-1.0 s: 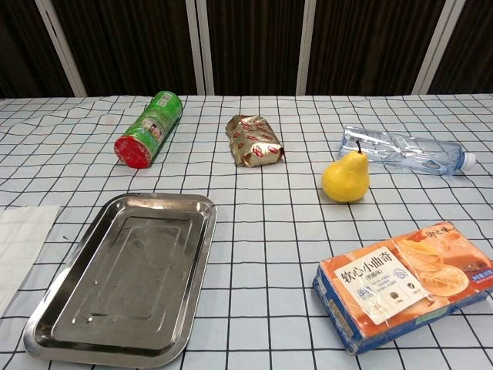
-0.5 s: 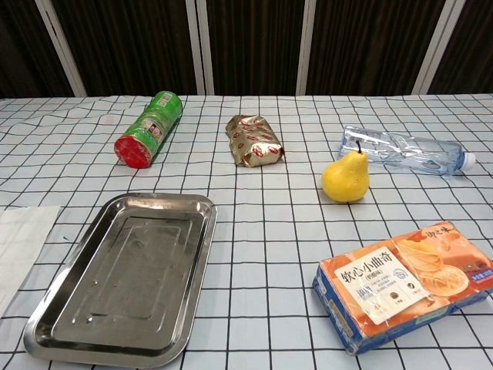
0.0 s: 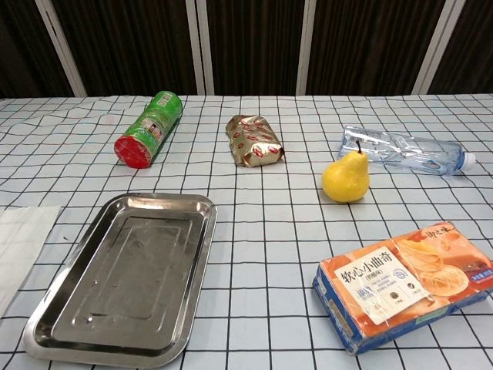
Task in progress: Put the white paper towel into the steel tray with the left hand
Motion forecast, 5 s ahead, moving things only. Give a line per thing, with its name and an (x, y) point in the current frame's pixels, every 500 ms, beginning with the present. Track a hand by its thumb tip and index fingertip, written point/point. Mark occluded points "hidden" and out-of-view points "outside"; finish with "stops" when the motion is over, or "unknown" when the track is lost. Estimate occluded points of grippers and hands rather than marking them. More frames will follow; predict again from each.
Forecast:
white paper towel: (14, 251) (14, 251) (14, 251) (15, 248) (16, 247) (18, 244) (20, 236) (37, 173) (74, 244) (73, 230) (139, 177)
left robot hand: outside outside outside (2, 250)/(11, 232) (6, 244)/(15, 239) (2, 237)/(7, 232) (0, 195)/(7, 190) (7, 131)/(11, 133) (86, 188)/(91, 190) (91, 174)/(94, 176) (113, 135)/(117, 139)

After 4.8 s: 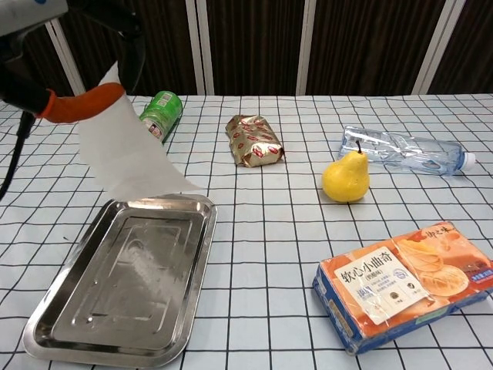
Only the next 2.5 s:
white paper towel: (129, 150) (154, 218) (136, 248) (126, 269) stops
left robot hand: (123, 88)/(127, 92) (97, 207)/(101, 209) (73, 259)/(76, 261) (35, 300)/(37, 291) (0, 301)/(0, 271) (0, 277)/(0, 243)

